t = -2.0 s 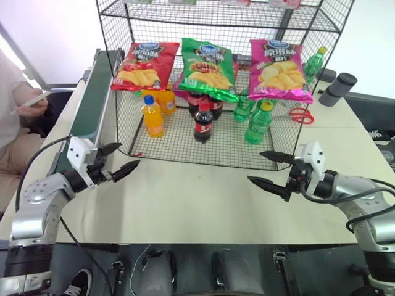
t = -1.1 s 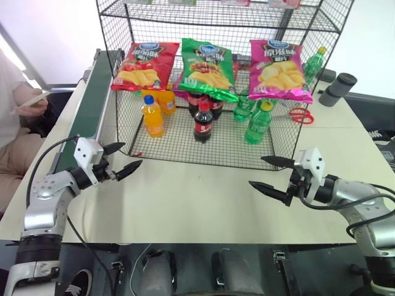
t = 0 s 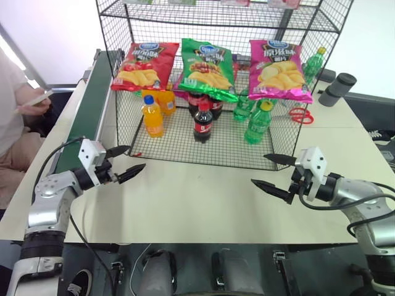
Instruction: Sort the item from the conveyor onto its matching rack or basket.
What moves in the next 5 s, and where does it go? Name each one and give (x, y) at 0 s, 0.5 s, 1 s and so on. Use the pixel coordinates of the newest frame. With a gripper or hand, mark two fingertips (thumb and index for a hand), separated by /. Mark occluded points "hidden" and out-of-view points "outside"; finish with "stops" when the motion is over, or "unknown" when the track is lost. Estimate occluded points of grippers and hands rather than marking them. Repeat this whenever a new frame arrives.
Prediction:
green chip bag: (208, 69) (208, 69) (162, 79) (89, 82) (70, 52) (104, 60) (105, 64) (100, 68) (96, 78) (92, 86) (89, 95)
left gripper: (131, 147)/(146, 163) (130, 148)/(145, 165) (129, 148)/(144, 166) (128, 148)/(144, 165) (130, 147)/(146, 164) (131, 148)/(146, 165) (129, 151)/(144, 168) (128, 150)/(143, 166) (124, 154)/(139, 172) (117, 147)/(136, 164) (80, 156)/(103, 176)
right gripper: (263, 156)/(251, 179) (263, 158)/(251, 181) (262, 158)/(250, 182) (260, 157)/(248, 182) (259, 155)/(246, 180) (258, 155)/(246, 180) (256, 155)/(245, 180) (254, 154)/(243, 179) (252, 152)/(241, 178) (243, 140)/(233, 165) (218, 145)/(209, 171)
hand on the left: (44, 90)/(51, 101) (54, 89)/(60, 99) outside (44, 91)/(49, 100) (38, 93)/(43, 104) outside (43, 97)/(49, 107) (42, 94)/(48, 104) (41, 91)/(47, 102) (38, 93)/(44, 102) (38, 93)/(44, 103)
hand on the right: (19, 175)/(11, 195) (158, 59)/(167, 45) (129, 70)/(137, 23) (68, 57)/(89, 15) (52, 38)/(63, 15) (111, 66)/(118, 57) (104, 64)/(114, 56) (65, 64)/(85, 55) (17, 178)/(13, 195) (10, 193)/(6, 204) outside

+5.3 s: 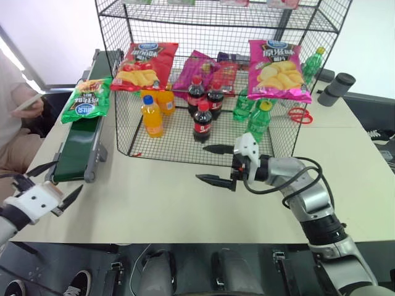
green chip bag: (87, 100) (83, 112) (79, 123) (75, 136) (72, 149) (68, 156) (91, 149) (138, 159) (161, 160) (177, 158) (186, 158)
left gripper: (58, 161)/(83, 184) (44, 160)/(66, 184) (43, 158)/(62, 182) (48, 157)/(67, 179) (53, 154)/(68, 176) (63, 162)/(69, 173) (87, 158)/(90, 161) (132, 162)/(130, 164) (151, 161)/(147, 162) (162, 157)/(158, 158) (170, 157)/(165, 158)
right gripper: (202, 148)/(195, 175) (193, 152)/(187, 180) (191, 147)/(184, 175) (193, 144)/(185, 171) (195, 147)/(186, 173) (196, 146)/(187, 173) (200, 145)/(191, 172) (226, 158)/(224, 179) (233, 159)/(234, 179) (233, 157)/(237, 177) (224, 164)/(225, 181)

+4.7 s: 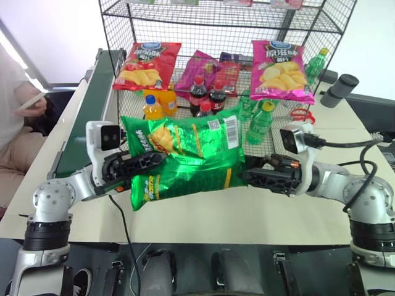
green chip bag: (183, 157) (188, 159) (190, 163) (196, 163) (204, 127) (212, 91) (219, 62) (215, 54) (218, 57) (207, 57) (203, 57)
left gripper: (167, 156)/(162, 157) (172, 158)/(167, 159) (173, 162)/(169, 162) (176, 159)/(171, 160) (162, 144)/(166, 152) (147, 130)/(162, 143) (135, 118)/(158, 135) (141, 120)/(165, 136) (142, 117)/(169, 133) (146, 117)/(173, 133) (149, 117)/(175, 134)
right gripper: (233, 157)/(238, 176) (217, 169)/(216, 184) (216, 170)/(214, 182) (215, 175)/(212, 177) (224, 135)/(223, 135) (232, 95)/(233, 93) (239, 64)/(241, 61) (233, 60)/(235, 57) (232, 64)/(234, 62) (221, 58)/(226, 54) (217, 57)/(221, 53)
hand on the left: (41, 92)/(46, 102) (39, 92)/(45, 103) (38, 93)/(43, 104) (37, 93)/(43, 104) (28, 94)/(35, 108) (19, 94)/(26, 113) (12, 95)/(20, 118) (9, 106)/(11, 123) (3, 109)/(12, 124) (7, 112)/(9, 130) (6, 109)/(8, 127)

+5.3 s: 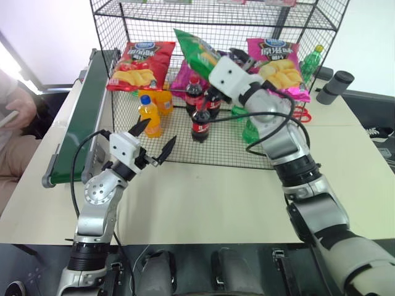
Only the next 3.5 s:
green chip bag: (201, 56) (201, 58) (200, 66) (200, 69) (205, 65) (210, 61) stops
left gripper: (151, 118)/(177, 135) (153, 119)/(179, 137) (155, 121)/(181, 138) (157, 123)/(183, 140) stops
right gripper: (215, 56)/(218, 52) (213, 58)/(217, 55) (213, 63)/(216, 60) (213, 64)/(215, 62) (219, 65)/(222, 63) (225, 66)/(228, 64) (225, 69)/(233, 58) (216, 79)/(225, 57)

